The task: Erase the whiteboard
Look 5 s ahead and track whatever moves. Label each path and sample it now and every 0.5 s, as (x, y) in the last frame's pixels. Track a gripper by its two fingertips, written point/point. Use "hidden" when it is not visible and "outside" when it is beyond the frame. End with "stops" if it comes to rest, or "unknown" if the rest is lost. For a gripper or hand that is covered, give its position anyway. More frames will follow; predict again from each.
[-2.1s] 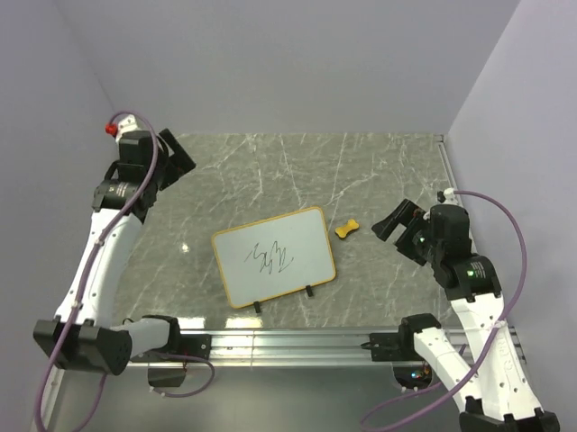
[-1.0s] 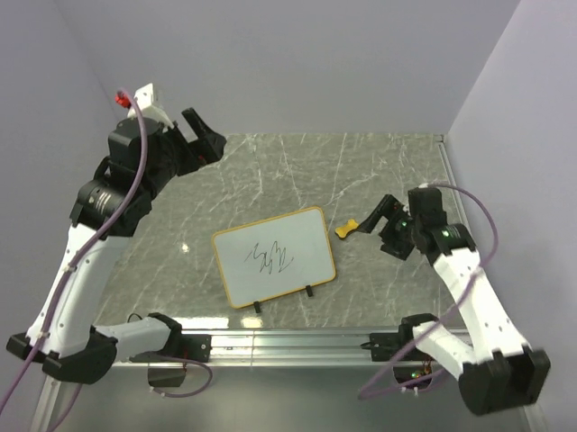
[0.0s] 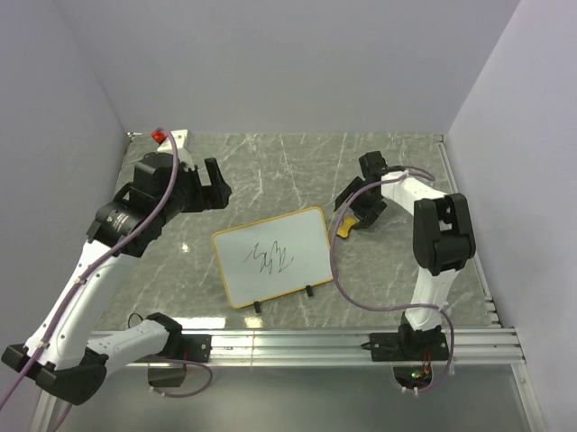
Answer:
yellow-framed whiteboard: (274, 257) (274, 257) (274, 258) (275, 258) (275, 258) (281, 266) (281, 269) (264, 253) (246, 237) (229, 224) (236, 234)
yellow bone-shaped eraser: (347, 227) (344, 226) (352, 238) (361, 251) (371, 265) (373, 267) (373, 266) stops
wire easel stand with black feet: (275, 271) (275, 271) (275, 271) (275, 271) (275, 272) (278, 282) (277, 291) (260, 290) (243, 289) (225, 287) (229, 286)
robot's left gripper: (194, 192)/(229, 189) (194, 193)/(229, 191) (213, 204)/(246, 203) (256, 200)/(280, 209) (287, 219)/(301, 226) (295, 225)/(296, 225) (290, 229)/(290, 229) (274, 211)/(274, 211) (242, 193)/(243, 194) (234, 186)/(235, 186) (234, 196)/(235, 196)
robot's right gripper: (336, 211)/(354, 227) (337, 219)/(348, 229) (341, 228)/(347, 232) (359, 249)/(366, 253) (369, 261)/(376, 265) (370, 264)/(378, 268) (371, 261)/(378, 265) stops

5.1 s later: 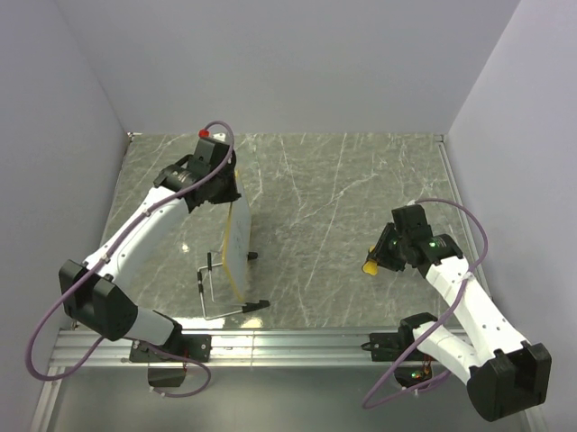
yellow-framed whiteboard: (237, 236) (242, 237) (238, 239) (240, 242) (235, 249) (235, 272) (240, 271) (271, 260) (279, 253) stops
yellow bone-shaped eraser: (371, 262) (372, 262) (372, 262) (372, 261) (372, 259) (371, 259) (369, 258) (351, 246) (300, 246) (279, 245) (270, 244)
wire easel stand with black feet: (230, 286) (230, 286) (230, 286) (229, 285) (228, 286) (228, 287) (239, 283) (271, 269) (280, 266) stops
robot's left gripper: (236, 196)/(237, 196) (243, 196)/(247, 196) (239, 204)/(242, 204) (234, 208)/(235, 208) (224, 209)/(225, 209) (219, 245)/(220, 244) (225, 246)/(226, 246) (266, 232)/(267, 232) (278, 224)/(279, 224) stops
robot's right gripper: (370, 258)/(377, 261) (370, 258)/(377, 261) (371, 257)/(378, 261) (371, 256)/(378, 260) (370, 254)/(377, 258) (369, 256)/(376, 259) (368, 255)/(375, 259) (350, 241)/(356, 244) (296, 243)/(302, 244) (265, 241)/(271, 243) (266, 243)/(270, 245)

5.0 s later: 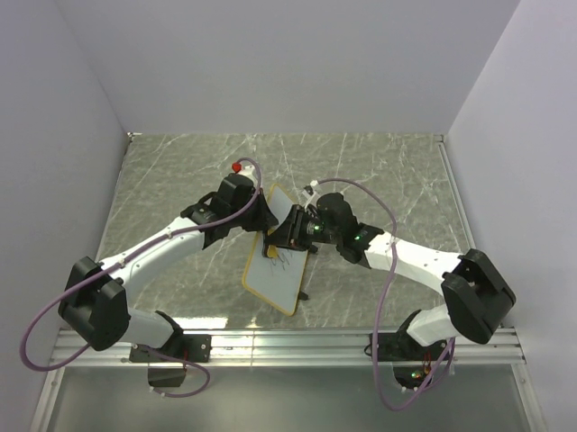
yellow bone-shaped eraser: (270, 244) (281, 252) (298, 264) (296, 271) (280, 272) (273, 268) (275, 249) (283, 239) (280, 242) (287, 252) (301, 267)
robot's right gripper: (266, 243)/(270, 245) (278, 255)/(283, 257) (305, 282)/(311, 285) (293, 249)/(299, 251) (273, 271)/(280, 272) (263, 274)/(269, 274) (284, 229)/(289, 232) (277, 236)/(282, 238) (274, 238)/(278, 241) (281, 249)/(286, 252) (304, 276)/(310, 280)

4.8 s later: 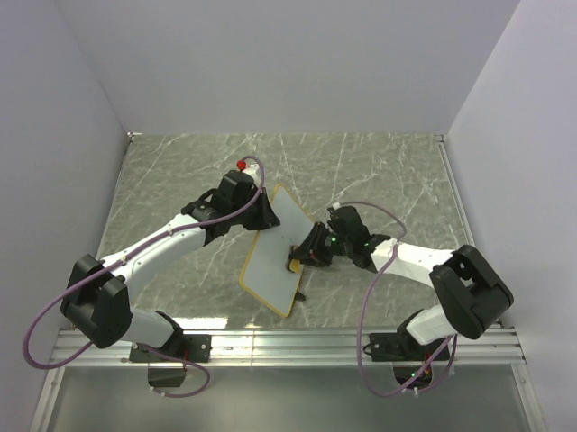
yellow bone-shaped eraser: (294, 258) (306, 270) (294, 239) (297, 246) (306, 262) (280, 247) (283, 284) (294, 291) (343, 276) (355, 284) (357, 282)
robot's left gripper: (277, 223)/(278, 223) (281, 223)/(282, 223) (281, 223)/(282, 223) (280, 223)/(281, 223) (282, 222)/(283, 222) (283, 222)/(284, 222) (282, 222)/(283, 222) (284, 220)/(285, 220) (269, 227)/(281, 227) (263, 237)/(282, 238) (263, 232)/(286, 233)
robot's right gripper: (291, 258)/(296, 262) (306, 270)/(312, 273) (289, 230)/(294, 234) (292, 240)/(297, 243) (306, 268)/(312, 271) (268, 253)/(274, 255) (269, 277)/(276, 279) (289, 291)/(296, 292) (347, 264)/(354, 267) (353, 283)/(360, 286) (342, 259)/(368, 270)

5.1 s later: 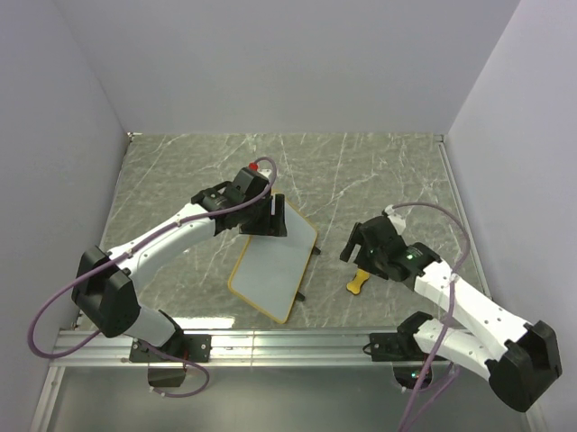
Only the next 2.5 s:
robot's left gripper: (263, 232)/(286, 233) (256, 226)/(279, 225) (243, 215)/(267, 214) (197, 194)/(226, 188) (183, 195)/(216, 185) (176, 192)/(209, 182)
robot's right gripper: (343, 254)/(369, 266) (347, 249)/(374, 261) (348, 233)/(377, 244) (365, 220)/(393, 227) (377, 249)/(401, 253) (375, 247)/(400, 251)

